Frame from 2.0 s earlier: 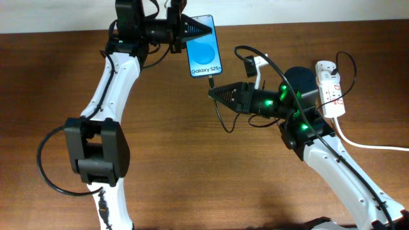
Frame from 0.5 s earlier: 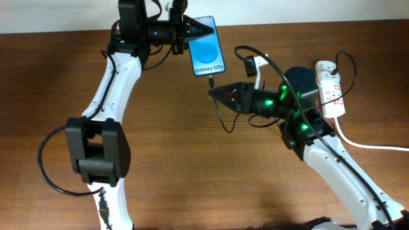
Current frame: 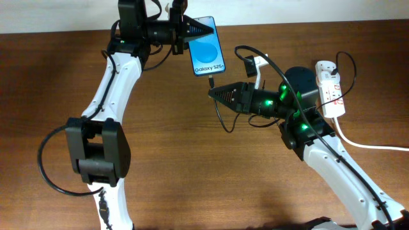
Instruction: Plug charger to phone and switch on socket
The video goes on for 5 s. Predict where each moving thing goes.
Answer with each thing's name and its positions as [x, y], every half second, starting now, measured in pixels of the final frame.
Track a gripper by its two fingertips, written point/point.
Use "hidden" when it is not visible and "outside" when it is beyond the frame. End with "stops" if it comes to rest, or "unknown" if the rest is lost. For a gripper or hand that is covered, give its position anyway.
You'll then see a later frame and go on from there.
blue-screen smartphone: [206, 46] [206, 47] [207, 47] [207, 47] [207, 47] [207, 48] [207, 48] [208, 49] [208, 49] [204, 64] [199, 88]
black charging cable: [275, 107] [275, 107] [275, 107] [275, 107] [275, 107] [275, 107] [275, 107] [276, 107] [276, 107] [277, 114] [279, 122]
robot's left gripper: [212, 32]/[212, 31] [212, 32]/[212, 32] [213, 32]/[213, 32] [213, 33]/[213, 32] [215, 33]/[215, 32] [214, 33]/[214, 33] [214, 33]/[214, 33] [217, 34]/[217, 34] [218, 34]/[218, 34] [207, 40]/[207, 40] [205, 77]/[206, 76]
robot's right gripper: [210, 92]/[211, 92] [211, 92]/[211, 92] [211, 92]/[211, 92] [211, 92]/[211, 92] [210, 93]/[210, 93] [211, 93]/[211, 93] [212, 93]/[212, 93] [212, 93]/[212, 93] [210, 92]/[213, 94] [224, 85]/[230, 89] [234, 87]/[243, 92]

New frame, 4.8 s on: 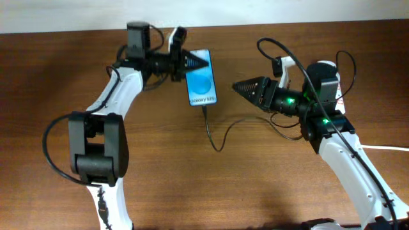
blue-screen smartphone: [200, 78] [198, 103] [194, 107] [189, 111] [186, 114] [184, 113] [185, 114] [188, 114] stops
robot's left gripper: [208, 63]/[208, 63] [200, 93]/[200, 92] [191, 99]/[191, 98] [188, 104]/[190, 103] [185, 106]/[194, 102] [182, 107]/[197, 101] [179, 109]/[198, 101] [177, 109]/[197, 101] [165, 103]/[187, 94] [142, 48]/[172, 44] [140, 47]/[171, 43]
robot's right gripper: [234, 85]/[242, 91] [234, 87]/[243, 92] [233, 90]/[244, 94] [233, 90]/[244, 95] [233, 90]/[244, 95] [233, 90]/[244, 95] [233, 90]/[244, 95] [233, 90]/[244, 95] [233, 93]/[245, 97] [235, 106]/[252, 107] [266, 117]/[296, 112]

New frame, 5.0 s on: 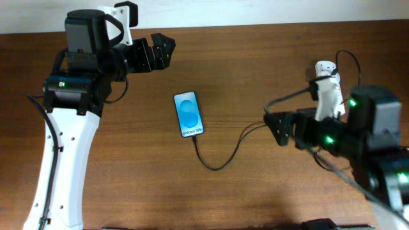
robot's right gripper: [266, 117]/[296, 112] [276, 126]/[308, 120] [284, 102]/[320, 102] [381, 55]/outside [406, 65]/outside [358, 81]/[376, 101] [339, 83]/[358, 99] [338, 83]/[358, 100] [336, 86]/[357, 102] stops

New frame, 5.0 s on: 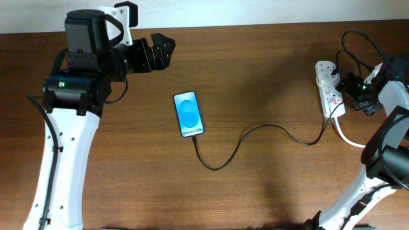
robot's right gripper: [336, 86]/[357, 103] [337, 86]/[358, 103] [340, 87]/[362, 104] [340, 87]/[363, 103] [337, 84]/[360, 99] [337, 85]/[359, 100] [337, 86]/[359, 101] [335, 86]/[358, 102] [336, 87]/[360, 102] [371, 68]/[398, 87] [353, 27]/[386, 38]

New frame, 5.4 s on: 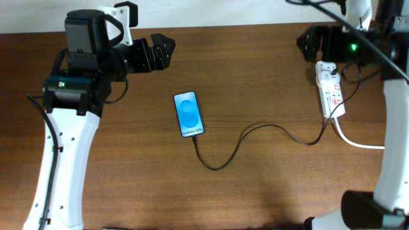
robot's left gripper: [140, 47]/[171, 44] [140, 47]/[171, 44] [140, 47]/[171, 44] [140, 47]/[171, 44] [140, 47]/[171, 44] [140, 47]/[171, 44] [140, 47]/[171, 43] [140, 47]/[171, 44] [140, 47]/[171, 44] [140, 48]/[171, 44] [115, 62]/[153, 67]
robot's right gripper: [299, 42]/[334, 42] [307, 88]/[345, 87] [307, 91]/[345, 89] [314, 83]/[357, 74] [300, 93]/[341, 82] [287, 118]/[326, 106] [279, 138]/[315, 128] [278, 143]/[311, 134] stops

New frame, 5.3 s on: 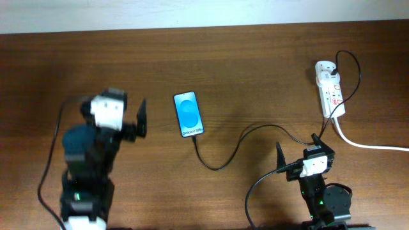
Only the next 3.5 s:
robot's left gripper: [105, 95]/[143, 102] [103, 133]/[139, 137] [108, 143]/[143, 148] stops

